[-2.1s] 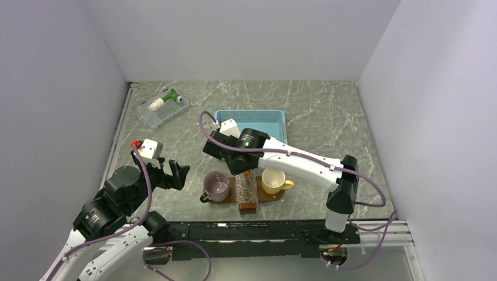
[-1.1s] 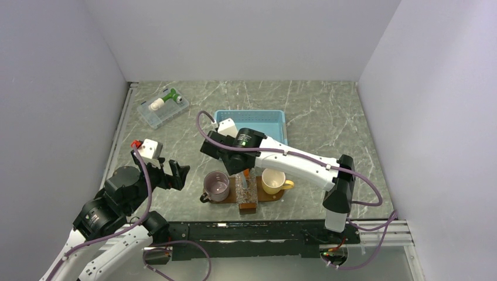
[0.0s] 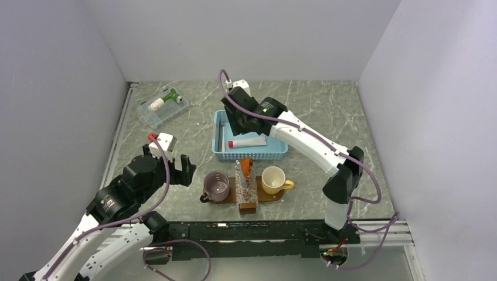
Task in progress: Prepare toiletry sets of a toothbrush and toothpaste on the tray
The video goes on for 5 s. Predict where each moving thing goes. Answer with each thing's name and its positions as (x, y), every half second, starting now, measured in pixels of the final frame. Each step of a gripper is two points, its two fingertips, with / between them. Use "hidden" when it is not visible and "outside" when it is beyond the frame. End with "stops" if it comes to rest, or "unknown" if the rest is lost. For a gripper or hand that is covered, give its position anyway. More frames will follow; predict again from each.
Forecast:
robot's right gripper: (237, 129)/(250, 125) (235, 122)/(246, 120) (228, 134)/(238, 132) (221, 130)/(230, 129) (222, 129)/(222, 129) (221, 133)/(221, 133) (224, 132)/(224, 132) (231, 133)/(231, 133) (231, 126)/(237, 126) (231, 128)/(239, 128) (228, 131)/(237, 131)

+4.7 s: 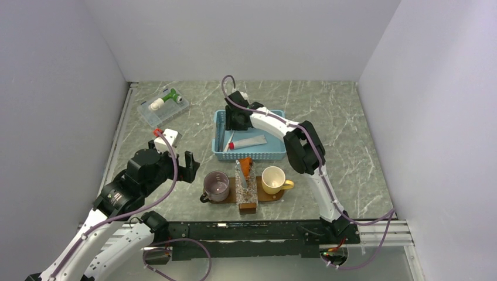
robot's right gripper: (228, 129)/(237, 130) (228, 132)/(237, 131) (230, 132)/(235, 132) (232, 132)/(232, 132) (230, 135)/(230, 135) (229, 131)/(229, 131) (230, 123)/(230, 123) (229, 128)/(237, 128) (230, 136)/(241, 135) (230, 139)/(239, 139) (234, 140)/(234, 140)

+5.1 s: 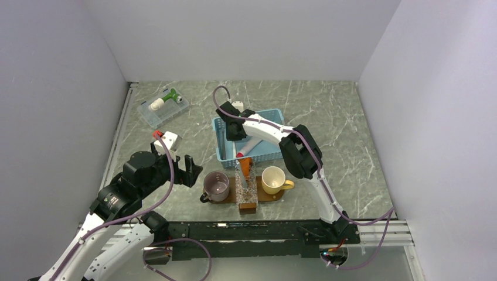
white toothbrush: (234, 143) (233, 141) (233, 133) (234, 125) (230, 131) (222, 142) (217, 144) (216, 147) (209, 144) (195, 140) (190, 148)
robot's left gripper: (180, 158)/(202, 167) (180, 158)/(202, 167) (181, 158)/(202, 167) (186, 156)/(207, 167) (200, 150)/(216, 165) (211, 153)/(221, 168) (219, 158)/(224, 173) (223, 166)/(223, 166) (216, 162)/(217, 162) (200, 159)/(201, 160) (196, 167)/(196, 167)
robot's right gripper: (234, 140)/(234, 140) (234, 137)/(234, 137) (233, 124)/(233, 124) (236, 110)/(237, 110) (227, 121)/(228, 121) (221, 130)/(221, 130) (214, 132)/(214, 132) (214, 134)/(214, 134) (225, 136)/(227, 131) (252, 121)/(264, 120) (279, 131)/(291, 131)

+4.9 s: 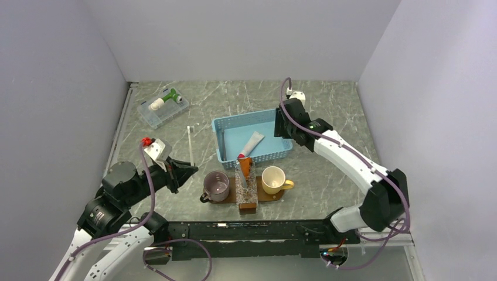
blue plastic basket: (252, 138) (252, 138) (252, 138) (250, 129) (252, 119) stops
white toothbrush: (190, 147) (192, 150) (193, 152) (193, 152) (193, 152) (198, 155) (207, 163) (215, 174) (219, 179) stops
white toothpaste tube with red cap: (251, 146) (251, 146) (251, 146) (250, 136) (253, 125) (253, 126) (253, 126) (253, 126) hidden hidden hidden
dark grey toothbrush: (223, 144) (223, 144) (223, 144) (223, 131) (228, 119) stops
robot's left gripper: (196, 166)/(197, 166) (196, 169)/(197, 170) (196, 171)/(197, 171) (196, 171)/(197, 171) (197, 171)/(197, 171) (200, 173)/(200, 173) (207, 179)/(207, 180) (214, 189)/(214, 189) (218, 195)/(218, 195) stops
robot's right gripper: (277, 130)/(290, 130) (281, 130)/(293, 131) (284, 131)/(291, 132) (284, 127)/(286, 127) (287, 120)/(289, 120) (286, 121)/(293, 123) (286, 110)/(298, 112) (261, 124)/(270, 120) (235, 140)/(241, 132) (224, 165)/(229, 156) (224, 169)/(227, 163)

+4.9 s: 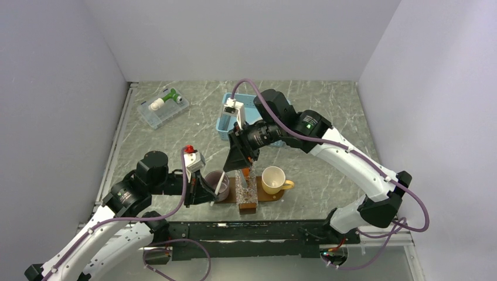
white toothbrush: (221, 181) (221, 181) (234, 181) (250, 179) (253, 182) (252, 183) (251, 184) stops
robot's left gripper: (218, 196)/(219, 197) (219, 196)/(219, 197) (211, 181)/(219, 201) (208, 176)/(218, 195) stops
robot's right gripper: (224, 169)/(227, 163) (226, 165)/(227, 164) (238, 166)/(238, 166) (255, 166)/(255, 165) (252, 173)/(253, 172) (249, 179)/(250, 178) (249, 182)/(250, 181) (249, 181)/(249, 180) (248, 182)/(249, 181) (247, 183)/(250, 180) (246, 183)/(252, 178)

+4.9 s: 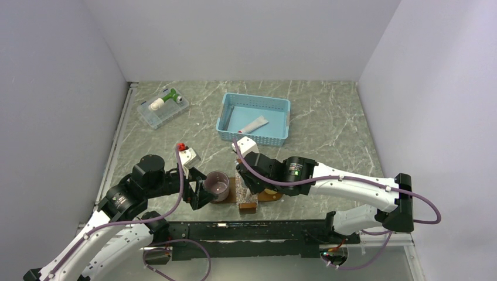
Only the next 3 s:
robot's left gripper: (206, 177)/(218, 195) (206, 177)/(218, 195) (206, 177)/(218, 195) (201, 169)/(216, 185) (178, 148)/(201, 158) (161, 141)/(187, 143) (153, 143)/(179, 141)
robot's right gripper: (246, 183)/(252, 179) (246, 178)/(253, 173) (249, 169)/(259, 163) (255, 153)/(274, 144) (277, 128)/(301, 125) (297, 128)/(321, 131) (301, 131)/(325, 136)

